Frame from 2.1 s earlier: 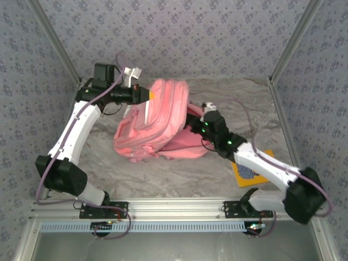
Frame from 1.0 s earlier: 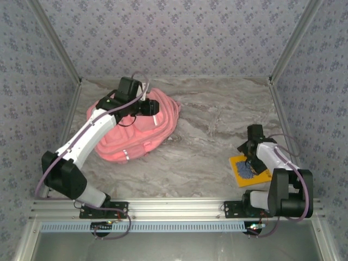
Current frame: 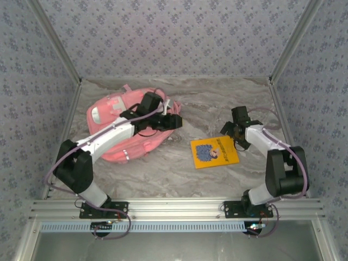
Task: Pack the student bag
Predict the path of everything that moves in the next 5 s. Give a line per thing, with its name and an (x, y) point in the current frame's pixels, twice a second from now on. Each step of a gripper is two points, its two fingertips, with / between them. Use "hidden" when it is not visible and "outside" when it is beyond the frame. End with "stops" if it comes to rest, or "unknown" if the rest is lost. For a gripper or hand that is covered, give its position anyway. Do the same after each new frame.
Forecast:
yellow book: (215, 152) (205, 155) (198, 157) (197, 157) (197, 157) (196, 160) (195, 160) (195, 160) (194, 157) (193, 152) (192, 150)
robot's left gripper: (177, 126)/(182, 124) (180, 143)/(187, 142) (171, 136)/(178, 136) (177, 158)/(183, 158) (177, 169)/(182, 170) (175, 160)/(181, 161) (175, 160)/(180, 161) (175, 160)/(180, 161) (171, 153)/(177, 153) (171, 150)/(179, 147) (178, 153)/(185, 149)
robot's right gripper: (226, 132)/(242, 142) (217, 144)/(232, 154) (210, 157)/(228, 163) (204, 142)/(221, 147) (196, 143)/(211, 146) (196, 153)/(209, 157) (196, 154)/(205, 158) (196, 155)/(201, 157) (199, 155)/(200, 155) (200, 147)/(200, 148) (198, 147)/(198, 148)

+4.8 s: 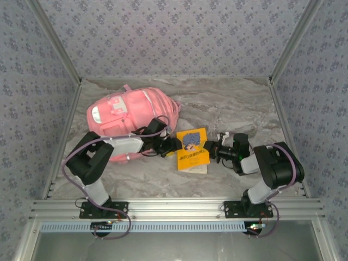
yellow book: (192, 151) (192, 150) (192, 150) (191, 149) (188, 151) (188, 152) (186, 153) (184, 154) (174, 119) (171, 102) (171, 100)
robot's left gripper: (174, 153)/(181, 149) (181, 149)/(183, 148) (183, 143)/(184, 142) (180, 144)/(182, 144) (178, 147)/(180, 146) (179, 148)/(181, 147) (181, 150)/(184, 148) (181, 149)/(182, 149) (170, 113)/(171, 112) (165, 100)/(165, 98) (163, 100)/(163, 98)
robot's right gripper: (199, 146)/(199, 147) (199, 146)/(199, 147) (198, 146)/(199, 152) (196, 147)/(199, 153) (200, 150)/(210, 155) (200, 154)/(206, 157) (192, 150)/(196, 153) (193, 148)/(202, 151) (197, 131)/(207, 133) (179, 120)/(184, 124) (181, 108)/(181, 110)

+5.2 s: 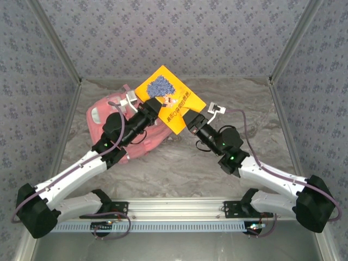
pink backpack: (132, 123) (132, 123) (132, 123) (132, 123) (132, 123) (132, 123) (134, 123) (145, 123) (168, 125) (170, 126) (173, 126)
yellow book: (171, 99) (195, 104) (215, 123) (221, 128) (220, 129) (220, 130) (220, 130) (225, 133) (230, 133) (210, 133) (196, 126)
robot's left gripper: (163, 100)/(163, 99) (152, 111)/(158, 105) (142, 108)/(147, 104) (147, 102)/(153, 98) (147, 104)/(153, 100) (153, 106)/(156, 103) (155, 106)/(156, 105) (167, 105)/(167, 105) (178, 109)/(178, 109) (168, 101)/(168, 101) (174, 102)/(174, 102)
robot's right gripper: (182, 109)/(182, 109) (203, 113)/(204, 114) (225, 130)/(226, 131) (227, 133)/(229, 134) (227, 133)/(228, 134) (226, 134)/(227, 136) (226, 134)/(227, 136) (230, 136)/(232, 137) (241, 136)/(243, 137) (218, 139)/(219, 140) (205, 127)/(206, 127)

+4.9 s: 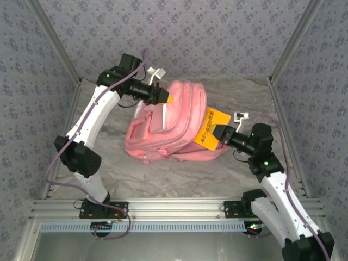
pink backpack: (172, 126) (175, 130) (175, 128) (173, 127) (178, 129) stops
yellow book: (202, 126) (175, 127) hidden hidden hidden hidden hidden hidden hidden hidden hidden
robot's left gripper: (172, 101)/(172, 101) (177, 104)/(177, 104) (176, 103)/(176, 103) (172, 102)/(172, 102) (182, 108)/(182, 108) (185, 114)/(189, 113) (155, 110)/(161, 108) (145, 121)/(152, 118) (140, 119)/(148, 115) (140, 115)/(148, 111) (140, 119)/(147, 115)
robot's right gripper: (210, 127)/(211, 128) (184, 128)/(185, 129) (171, 120)/(180, 125) (192, 126)/(205, 128) (216, 139)/(228, 140) (191, 166)/(199, 161) (177, 180)/(184, 174) (173, 177)/(184, 170) (172, 177)/(184, 170) (169, 174)/(180, 168) (174, 170)/(177, 168)

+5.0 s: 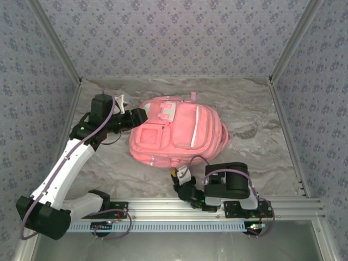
pink backpack: (178, 132) (178, 132) (178, 132) (178, 132) (177, 132) (177, 133) (177, 133) (177, 133) (176, 131) (174, 130) (171, 130)
robot's left gripper: (140, 119)/(147, 115) (139, 120)/(147, 117) (139, 125)/(147, 121) (135, 144)/(142, 138) (135, 169)/(140, 161) (139, 163)/(143, 154) (140, 163)/(143, 157) (142, 162)/(143, 160) (139, 153)/(139, 153) (136, 150)/(136, 150) (132, 145)/(132, 145)
robot's right gripper: (174, 170)/(177, 168) (170, 171)/(176, 167) (174, 168)/(174, 168) (175, 169)/(175, 169) (173, 169)/(173, 169) (172, 169)/(172, 169) (172, 169)/(172, 169) (172, 169)/(172, 169) (176, 164)/(176, 164) (185, 167)/(185, 167) (195, 166)/(195, 166)

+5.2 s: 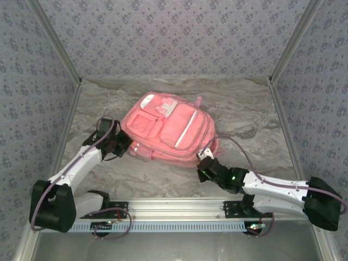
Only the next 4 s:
pink backpack: (170, 129) (180, 121) (182, 123) (182, 123) (182, 123) (181, 123) (180, 124) (179, 123) (178, 122)
robot's left gripper: (130, 142)/(130, 142) (135, 116)/(140, 109) (132, 141)/(137, 132) (149, 147)/(153, 141) (153, 146)/(153, 146) (152, 146)/(152, 146) (150, 146)/(150, 146) (138, 135)/(140, 133) (141, 148)/(147, 142)
robot's right gripper: (200, 164)/(200, 164) (179, 164)/(179, 163) (163, 163)/(163, 163) (162, 163)/(162, 163) (161, 163)/(161, 163) (166, 165)/(166, 165) (172, 164)/(173, 164) (158, 160)/(158, 160) (154, 158)/(155, 158)

